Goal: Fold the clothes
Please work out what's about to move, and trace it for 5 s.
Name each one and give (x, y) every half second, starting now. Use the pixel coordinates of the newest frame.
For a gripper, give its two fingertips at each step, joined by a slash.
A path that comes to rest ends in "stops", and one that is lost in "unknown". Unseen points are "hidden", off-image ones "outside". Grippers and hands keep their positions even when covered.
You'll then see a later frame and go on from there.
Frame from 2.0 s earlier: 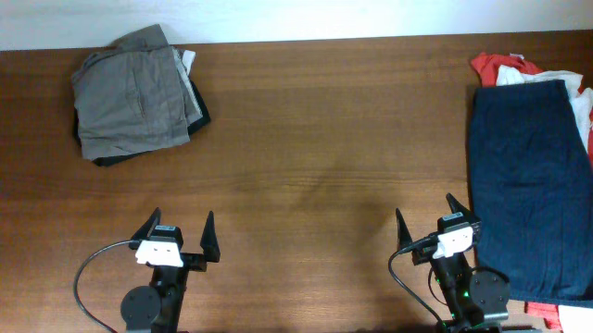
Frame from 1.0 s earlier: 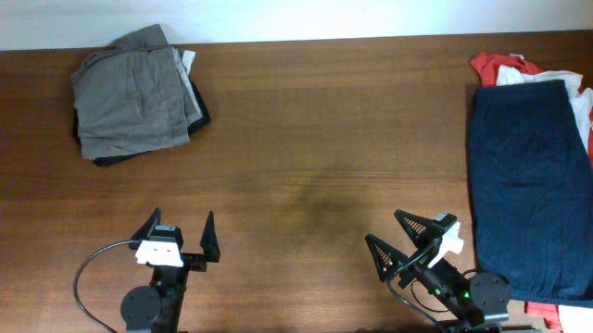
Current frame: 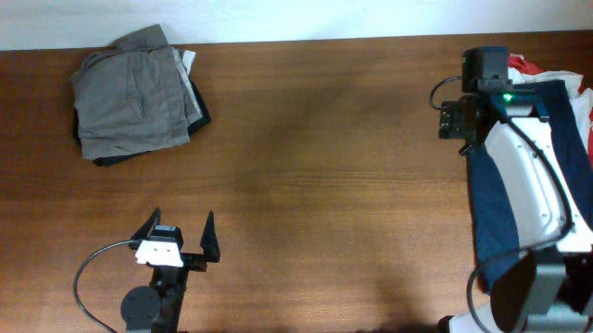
navy blue shorts: (534, 192) (536, 195) (538, 198) (538, 194) (434, 190) (324, 201) (324, 200) (323, 191) (329, 180) stops
robot's left gripper: (160, 208)/(210, 211) (160, 208)/(209, 211) (160, 208)/(209, 211) (160, 208)/(210, 211) (161, 208)/(210, 211) (161, 208)/(210, 211) (161, 208)/(210, 211) (161, 208)/(210, 211) (161, 208)/(210, 211) (181, 205)/(228, 219) (176, 177)/(223, 184)
robot's right gripper: (458, 123)/(509, 127) (461, 119)/(502, 124) (481, 121)/(483, 121) (537, 99)/(537, 100) (326, 98)/(327, 98) (362, 147)/(410, 146) (410, 196)/(449, 214) (423, 190)/(424, 190) (414, 125)/(456, 140) (445, 126)/(487, 146) (445, 126)/(487, 146)

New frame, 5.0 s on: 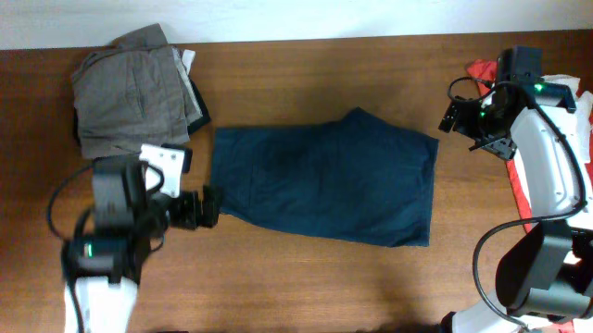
navy blue shorts: (329, 180) (328, 180) (326, 180) (315, 186) (315, 186) (315, 186) (314, 187) (275, 191) (294, 193) (306, 193) (312, 193)
robot's left gripper: (176, 177)/(223, 184) (196, 177)/(234, 177) (219, 196)/(219, 196) (188, 213)/(227, 204) (180, 192)/(219, 184) (179, 202)/(217, 191) (208, 198)/(218, 196) (169, 175)/(169, 175) (281, 168)/(281, 168) (334, 194)/(339, 197) (309, 187)/(336, 196)

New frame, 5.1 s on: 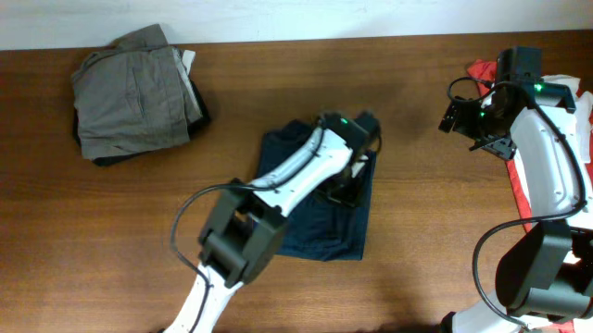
navy blue shorts: (313, 192) (313, 192) (317, 193) (333, 190) (347, 187) (347, 188) (353, 190) (359, 191) (359, 191) (359, 191) (353, 185)
robot's left gripper: (323, 195)/(350, 206) (338, 201)/(349, 207) (347, 188)/(347, 188) (363, 183)/(363, 183) (374, 181)/(392, 188) (318, 161)/(318, 161) (386, 208)/(386, 208) (390, 197)/(390, 197) (402, 211)/(402, 211) (270, 142)/(314, 149) (303, 194)/(318, 194)

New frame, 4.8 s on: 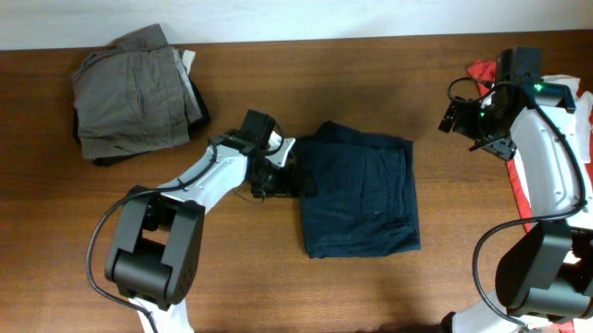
navy blue shorts: (359, 191) (346, 175) (221, 74) (170, 66) (132, 62) (141, 77) (147, 86) stops
robot's left gripper: (285, 185)/(317, 186) (302, 181)/(302, 181) (189, 74)/(190, 74) (143, 57)/(143, 57) (72, 81)/(88, 73) (111, 81)/(112, 81) (129, 45)/(184, 36) (205, 99)/(259, 103) stops
robot's right gripper: (445, 126)/(487, 146) (445, 126)/(487, 146) (445, 126)/(487, 146) (445, 126)/(487, 146) (445, 126)/(487, 146) (445, 126)/(487, 146) (445, 126)/(487, 146) (432, 181)/(482, 197) (442, 234)/(497, 243) (414, 203)/(462, 195) (414, 202)/(461, 198)

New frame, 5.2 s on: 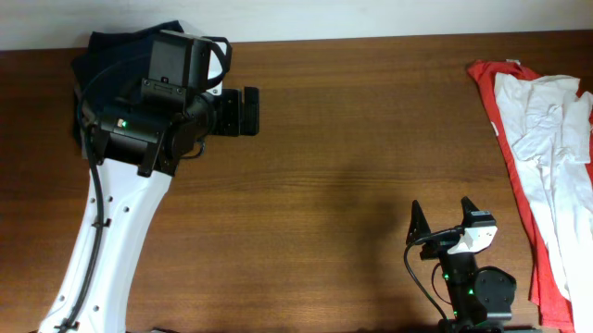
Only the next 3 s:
robot's left gripper: (206, 100)/(259, 103) (206, 100)/(259, 103) (190, 160)/(241, 163) (167, 200)/(217, 202) (148, 212)/(195, 208) stops

